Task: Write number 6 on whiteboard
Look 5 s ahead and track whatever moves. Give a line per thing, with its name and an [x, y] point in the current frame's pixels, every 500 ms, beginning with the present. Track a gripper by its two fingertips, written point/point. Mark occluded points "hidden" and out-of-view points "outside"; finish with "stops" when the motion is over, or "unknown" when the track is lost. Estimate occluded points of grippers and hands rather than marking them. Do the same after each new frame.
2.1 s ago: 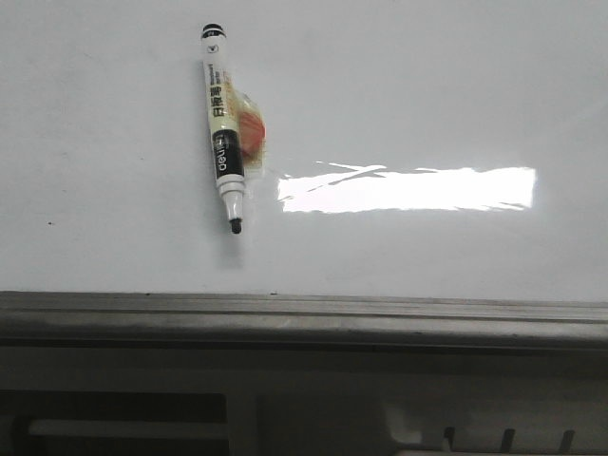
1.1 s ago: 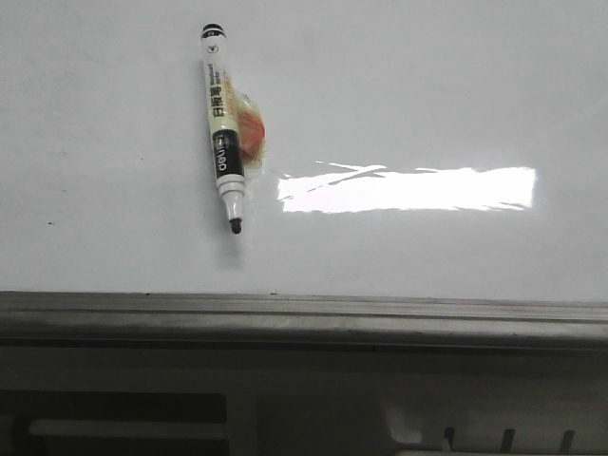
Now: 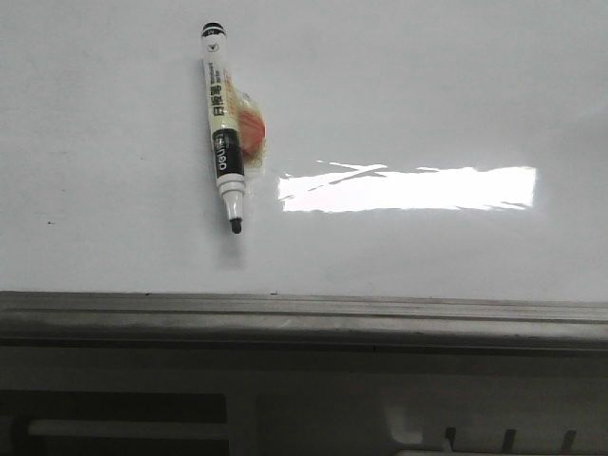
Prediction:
whiteboard marker with taped red magnet: [225, 128] [225, 128] [225, 128] [223, 143] [218, 178] [214, 207] [214, 207] [213, 203] [210, 182] [208, 161] [403, 31]
left gripper: outside [54, 90]/[25, 136] [182, 129]/[127, 169] [237, 184]/[182, 201] [183, 260]/[165, 235] [140, 321]/[152, 261] [140, 320]/[152, 258] [141, 315]/[153, 249] [151, 301]/[161, 211] [160, 287]/[168, 174] outside
right gripper: outside outside outside outside outside [531, 53]/[548, 35] [236, 158]/[298, 126] [193, 177]/[254, 152] [199, 142]/[253, 128] [206, 108]/[252, 105] outside

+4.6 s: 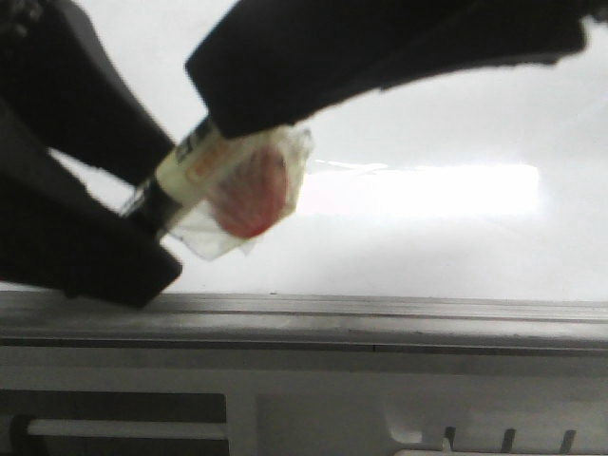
whiteboard marker with taped red magnet: [207, 157] [452, 0] [481, 2] [462, 6] [452, 101] [508, 160] [470, 89] [432, 18] [280, 157] [228, 188] [223, 173]
left gripper: [161, 284]/[169, 166] outside outside outside outside outside outside outside [57, 163]/[108, 93] [205, 338]/[190, 188] [272, 272]/[226, 195]
right gripper: [207, 101]/[252, 100] outside outside outside [465, 61]/[489, 61] [521, 120]/[541, 118] outside outside [290, 81]/[328, 81] [209, 128]/[266, 119] [214, 131]/[268, 119]

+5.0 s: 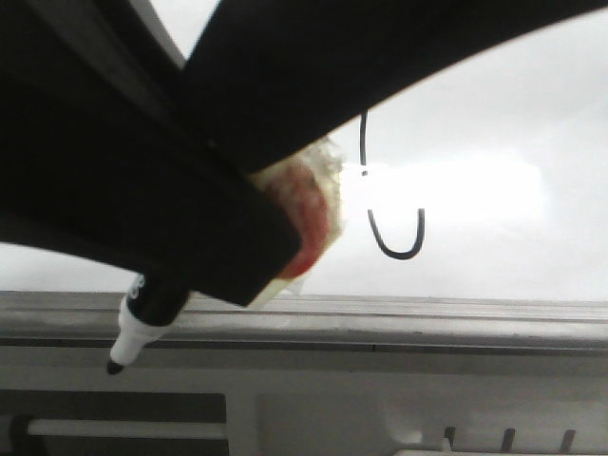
whiteboard marker with taped red magnet: [223, 173] [224, 179] [225, 191] [222, 205] [221, 209] [239, 182] [266, 87] [268, 117] [280, 137] [284, 149] [289, 162]
left gripper: [272, 272]/[226, 195] [270, 288]/[225, 203] [264, 308]/[219, 213] [256, 313]/[212, 218] [252, 319]/[209, 218] [260, 280]/[216, 186] [310, 91]/[252, 102] [304, 125]/[254, 137] [321, 133]/[264, 150] [340, 125]/[267, 150] [359, 117]/[270, 151]
right gripper: [214, 131]/[268, 119] [216, 136]/[269, 124] [214, 147]/[268, 133] [205, 158]/[263, 144] [211, 129]/[279, 117] [249, 5]/[351, 0] outside outside outside outside outside

